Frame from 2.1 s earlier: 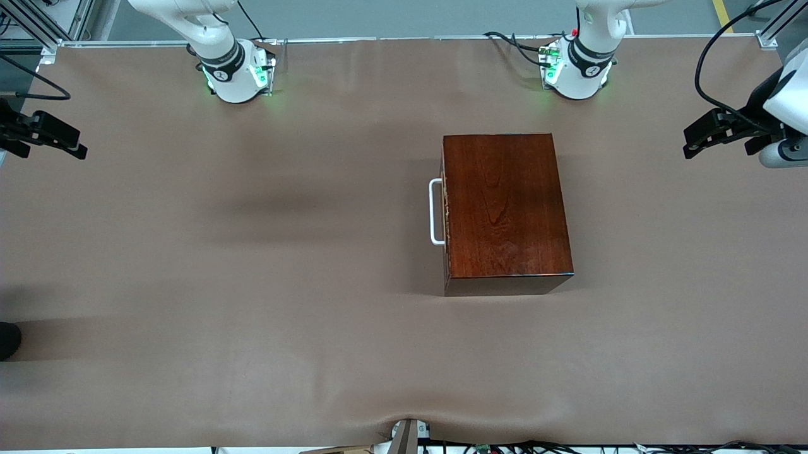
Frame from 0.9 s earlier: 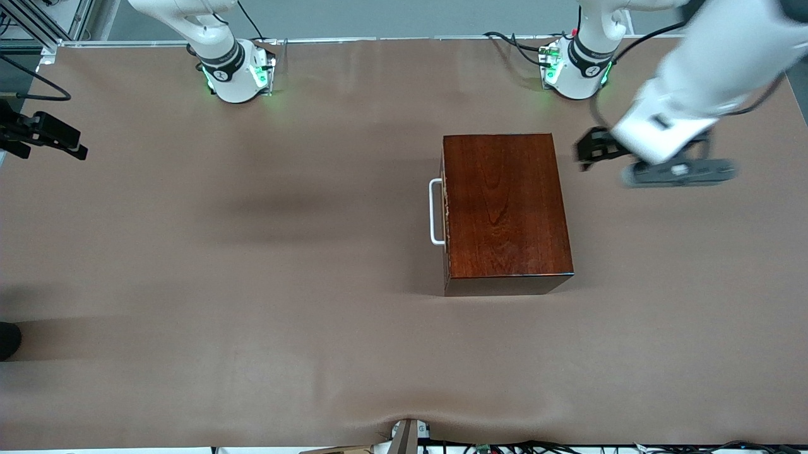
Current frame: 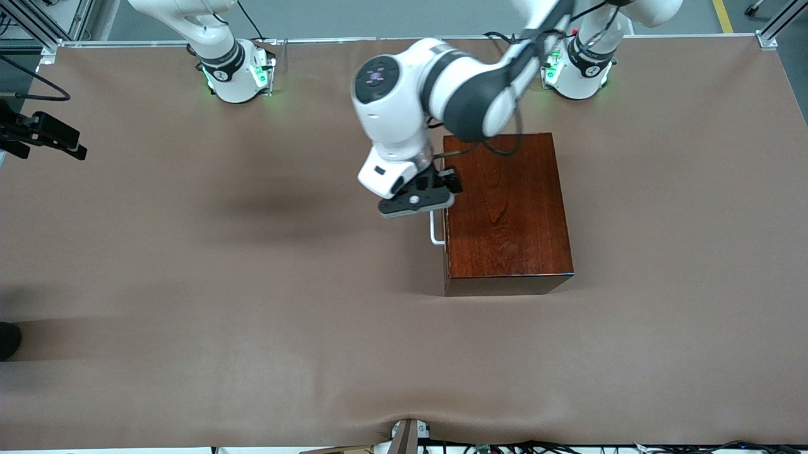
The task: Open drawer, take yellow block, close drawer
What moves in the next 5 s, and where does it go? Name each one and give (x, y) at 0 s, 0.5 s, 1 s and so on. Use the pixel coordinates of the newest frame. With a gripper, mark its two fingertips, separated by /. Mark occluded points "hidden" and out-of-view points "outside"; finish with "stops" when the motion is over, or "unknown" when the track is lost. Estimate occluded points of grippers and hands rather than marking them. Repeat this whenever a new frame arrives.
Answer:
wooden drawer with white handle: (496, 212) (496, 212) (496, 212) (496, 212) (493, 212) (487, 212) (479, 213) (471, 213) (465, 213) (456, 213) (445, 214)
yellow block: hidden hidden hidden hidden hidden hidden hidden hidden (452, 201) (442, 201) (430, 202)
robot's left gripper: (408, 209)/(449, 201) (399, 217)/(435, 206) (404, 223)/(438, 210) (403, 223)/(436, 211) (398, 223)/(431, 212) (390, 225)/(423, 213) (381, 226)/(414, 213) (375, 225)/(408, 212) (370, 225)/(403, 212) (362, 225)/(395, 212) (349, 227)/(382, 214)

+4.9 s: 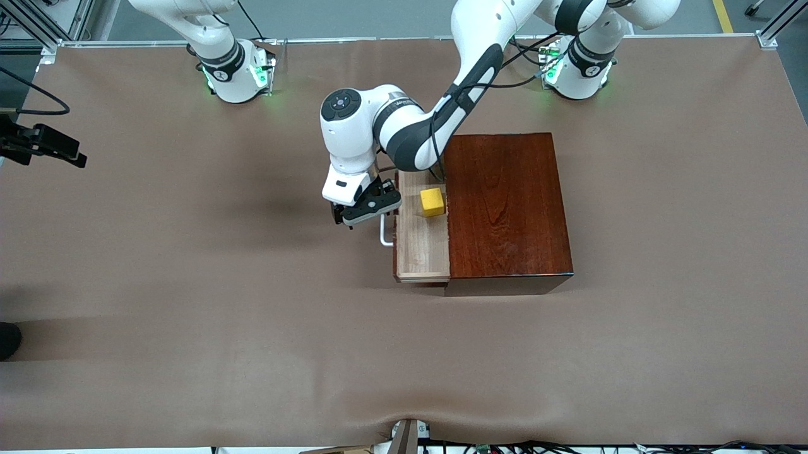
robot's left gripper: (351, 226)/(384, 213) (345, 227)/(378, 215) (345, 230)/(379, 216) (358, 221)/(396, 207) (463, 230)/(509, 213) (587, 232)/(639, 224) (636, 205)/(691, 201) (651, 191)/(705, 188) stops
robot's right gripper: (31, 160)/(82, 162) (31, 160)/(82, 163) (31, 160)/(82, 163) (44, 171)/(93, 174) (57, 181)/(104, 184) (102, 172)/(143, 184) (142, 162)/(181, 181) (190, 155)/(224, 181) (245, 160)/(275, 191) (274, 164)/(295, 200) (316, 175)/(333, 211)

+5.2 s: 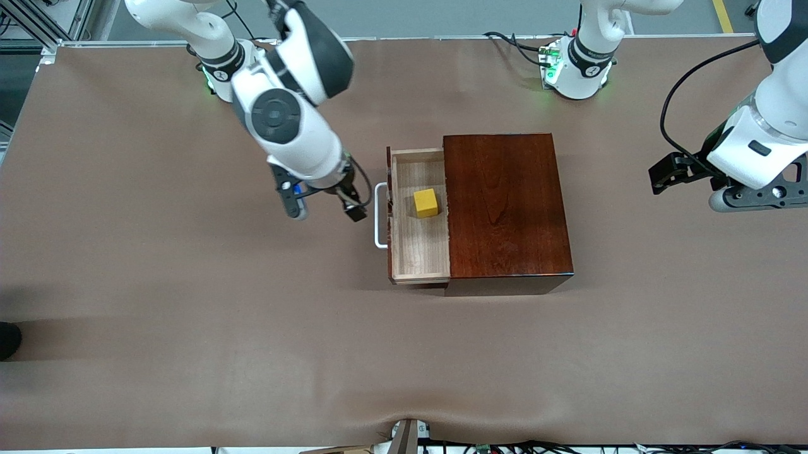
yellow block: (427, 202) (427, 202) (427, 202) (427, 202) (427, 202) (427, 202) (425, 204) (396, 212) (368, 221) (332, 229) (277, 234)
robot's right gripper: (346, 175)/(361, 211) (380, 181)/(391, 216) (402, 180)/(410, 215) (417, 180)/(424, 214) (422, 181)/(428, 214) (428, 192)/(431, 211) (430, 196)/(433, 215) (414, 198)/(417, 219) (382, 202)/(387, 225) (332, 219)/(339, 242) (273, 223)/(283, 244)

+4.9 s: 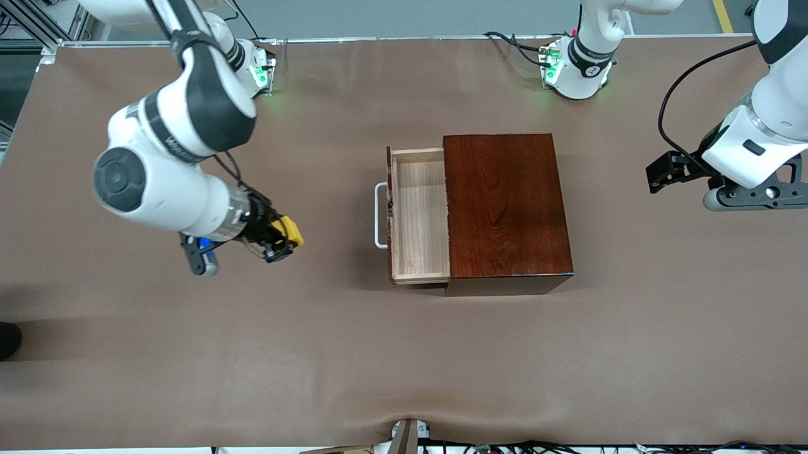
yellow block: (288, 233) (246, 237) (213, 237) (182, 240) (170, 242) (165, 245) stops
robot's left gripper: (653, 189)/(708, 187) (652, 189)/(706, 187) (613, 185)/(664, 185) (473, 195)/(519, 185) (389, 210)/(426, 192) (358, 212)/(392, 194) (338, 210)/(368, 190) (331, 216)/(356, 194) (343, 227)/(364, 203) (349, 233)/(369, 208) (362, 234)/(382, 207)
robot's right gripper: (284, 222)/(294, 245) (239, 227)/(252, 246) (205, 228)/(221, 244) (168, 231)/(186, 243) (150, 235)/(169, 242) (152, 238)/(169, 242) (154, 239)/(171, 243) (151, 243)/(169, 245) (144, 241)/(173, 248) (126, 247)/(157, 254) (114, 254)/(148, 260)

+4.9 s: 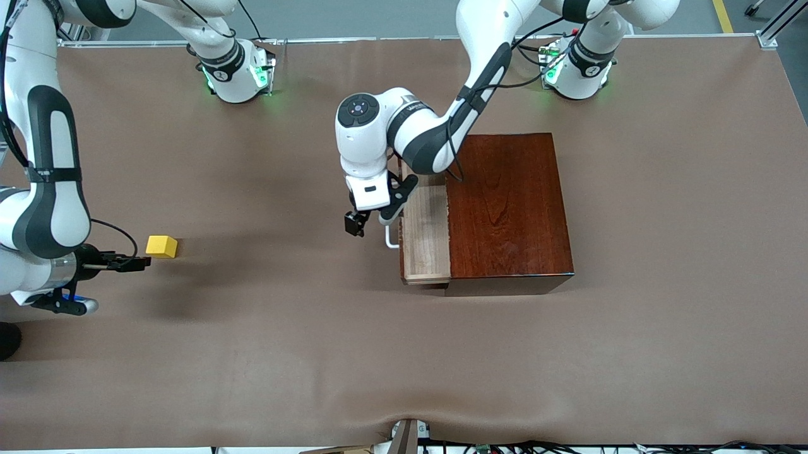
wooden drawer with white handle: (452, 214) (472, 213) (481, 213) (488, 212) (496, 212) stops
robot's left gripper: (360, 234)/(380, 207) (380, 234)/(399, 206) (398, 235)/(415, 206) (409, 236)/(426, 206) (407, 236)/(424, 206) (413, 234)/(438, 202) (496, 245)/(530, 215) (564, 231)/(607, 210) (623, 207)/(671, 194) (657, 197)/(708, 192) (653, 172)/(705, 171)
robot's right gripper: (113, 255)/(146, 260) (103, 246)/(139, 254) (87, 205)/(130, 209) (63, 177)/(110, 179) (50, 157)/(99, 159) (54, 157)/(103, 155) (36, 154)/(90, 153) (34, 151)/(88, 151) (36, 150)/(90, 149) (28, 148)/(83, 147) (23, 147)/(79, 146)

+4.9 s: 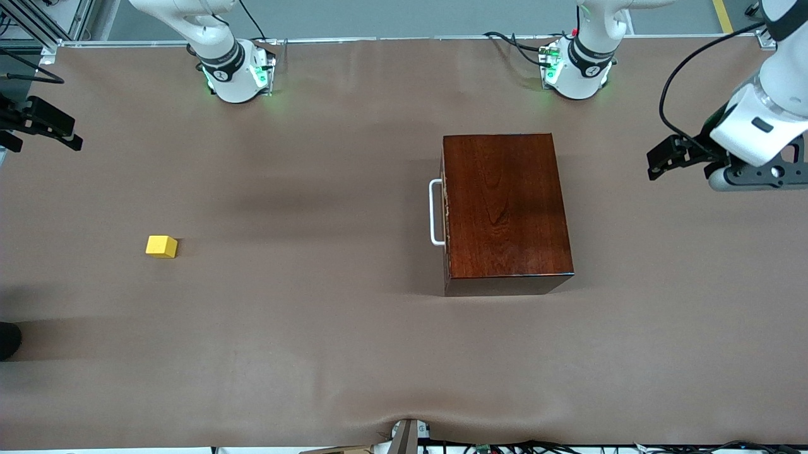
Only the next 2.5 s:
robot's left gripper: (652, 175)/(704, 174) (660, 161)/(714, 160) (664, 158)/(718, 157) (673, 154)/(727, 152) (676, 147)/(730, 145) (676, 146)/(730, 143)

